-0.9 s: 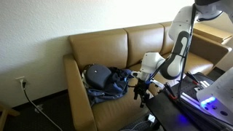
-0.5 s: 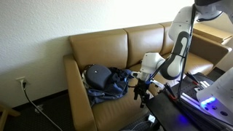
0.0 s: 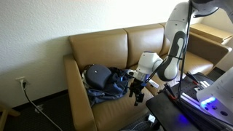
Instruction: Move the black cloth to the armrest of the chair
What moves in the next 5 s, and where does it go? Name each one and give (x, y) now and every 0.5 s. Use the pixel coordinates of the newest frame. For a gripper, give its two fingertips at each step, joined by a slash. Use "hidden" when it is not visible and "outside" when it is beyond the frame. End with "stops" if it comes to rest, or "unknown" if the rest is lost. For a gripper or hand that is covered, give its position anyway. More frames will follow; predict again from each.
black cloth: (117, 76) (117, 76) (117, 76) (117, 76) (117, 76) (117, 76) (117, 76) (117, 76) (117, 75) (117, 74) (104, 72)
gripper: (130, 97)/(135, 105) (116, 84)/(118, 93) (117, 81)/(117, 89) (114, 66)/(112, 74) (120, 76)/(118, 85) (117, 74)/(116, 82) (117, 76)/(115, 83) (115, 79)/(115, 82) (115, 82)/(115, 82) (112, 73)/(112, 74) (94, 57)/(94, 57)

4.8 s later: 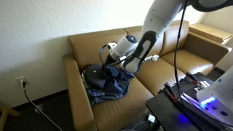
black cloth: (116, 74) (86, 70) (75, 69) (76, 69) (80, 69) (78, 69) (69, 75) (68, 86) (69, 96) (68, 116) (68, 128)
gripper: (103, 66)/(103, 67) (78, 41)/(78, 42) (73, 45)/(73, 45) (55, 24)/(55, 25) (70, 36)/(70, 37) (69, 41)/(69, 42) (46, 42)/(46, 42) (46, 70)/(46, 71) (61, 82)/(60, 85) (67, 75)/(67, 83) (74, 72)/(72, 81)

